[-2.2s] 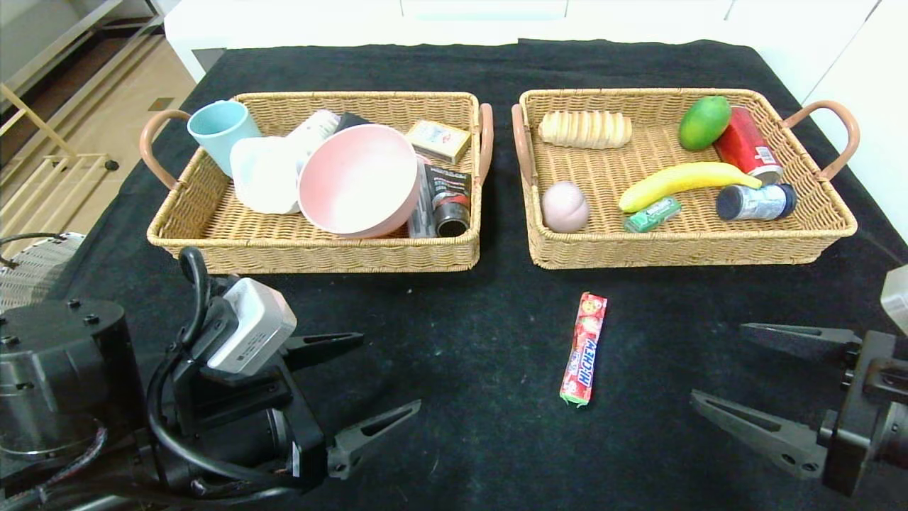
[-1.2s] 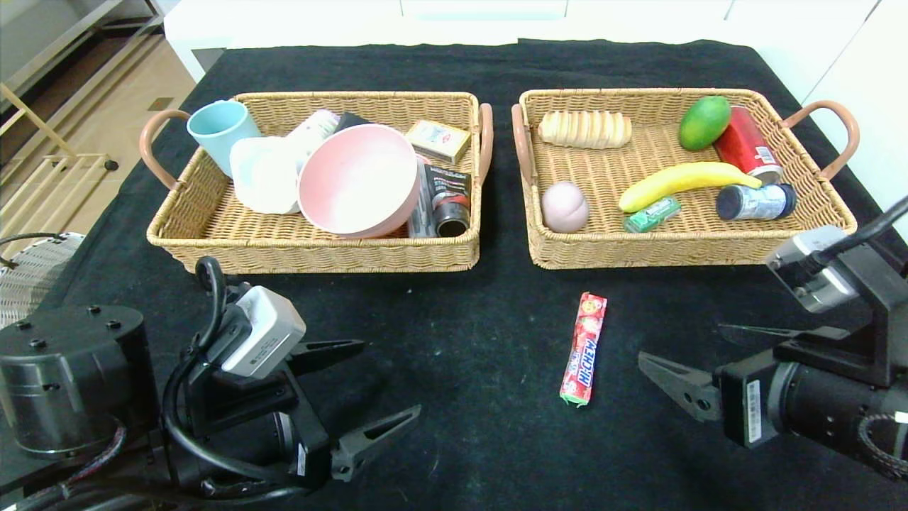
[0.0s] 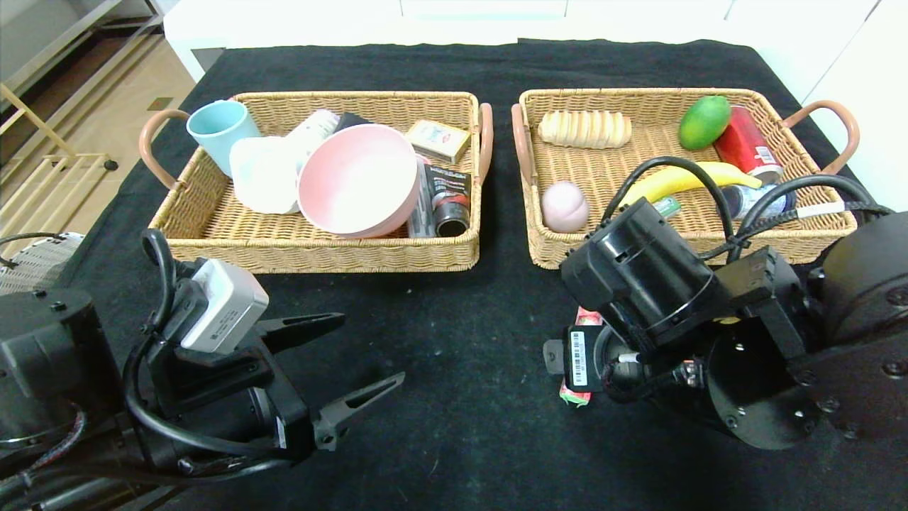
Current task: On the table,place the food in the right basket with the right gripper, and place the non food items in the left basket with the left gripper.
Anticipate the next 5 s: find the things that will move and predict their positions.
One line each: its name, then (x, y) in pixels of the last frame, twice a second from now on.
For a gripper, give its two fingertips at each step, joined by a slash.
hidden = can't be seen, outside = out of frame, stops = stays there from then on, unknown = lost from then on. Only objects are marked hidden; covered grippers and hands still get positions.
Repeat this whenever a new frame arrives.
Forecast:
red Hi-Chew candy pack: (583, 349) (583, 349) (583, 349) (583, 349) (583, 350) (583, 351) (583, 351) (588, 350) (614, 306) (620, 225) (622, 184)
robot's right gripper: (554, 349)/(644, 350) (551, 333)/(637, 338) (548, 325)/(632, 332) (548, 327)/(630, 335) (567, 334)/(608, 338) (579, 338)/(593, 340) (577, 340)/(592, 342) (577, 338)/(592, 339) (603, 300)/(619, 300) (614, 214)/(630, 212) (609, 161)/(625, 159)

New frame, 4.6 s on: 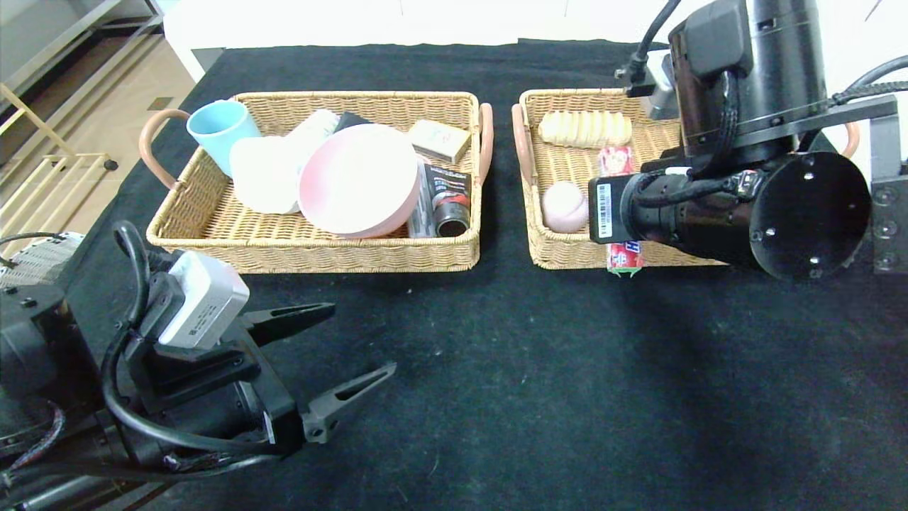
red Hi-Chew candy pack: (620, 209) (623, 177) (626, 151) (628, 158) (629, 164) (625, 175) (619, 187) (613, 199) stops
robot's left gripper: (334, 311)/(390, 372) (332, 310)/(388, 370) (332, 309)/(388, 370) (332, 310)/(388, 371) (332, 313)/(388, 374) (332, 315)/(388, 377) (332, 313)/(388, 375) (328, 311)/(385, 370) (286, 292)/(348, 344) (195, 316)/(266, 374) (50, 357)/(137, 436)
robot's right gripper: (612, 202)/(628, 200) (609, 155)/(624, 154) (621, 143)/(636, 142) (629, 149)/(642, 148) (627, 153)/(643, 152) (609, 157)/(661, 152) (606, 171)/(676, 163) (630, 208)/(713, 193) (697, 245)/(793, 225) (815, 287)/outside outside

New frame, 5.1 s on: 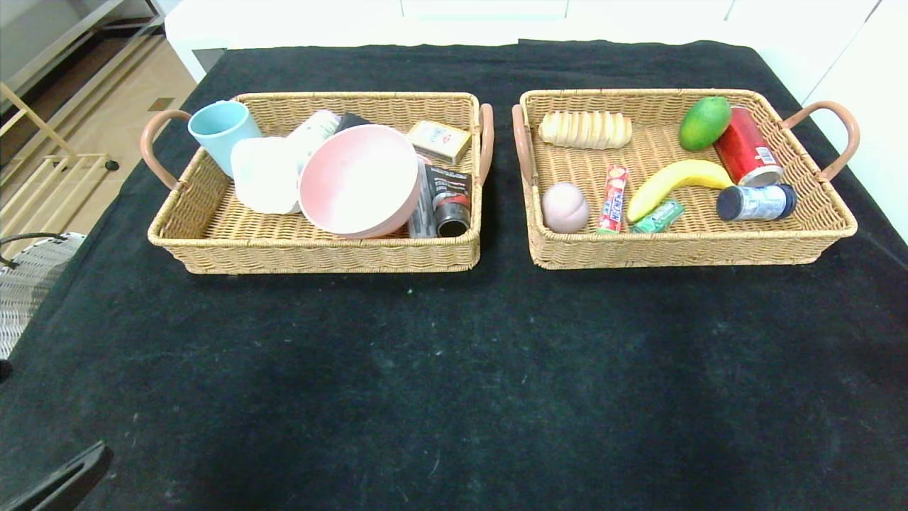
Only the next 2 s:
robot's left gripper: (12, 367)/(104, 451) outside outside outside outside

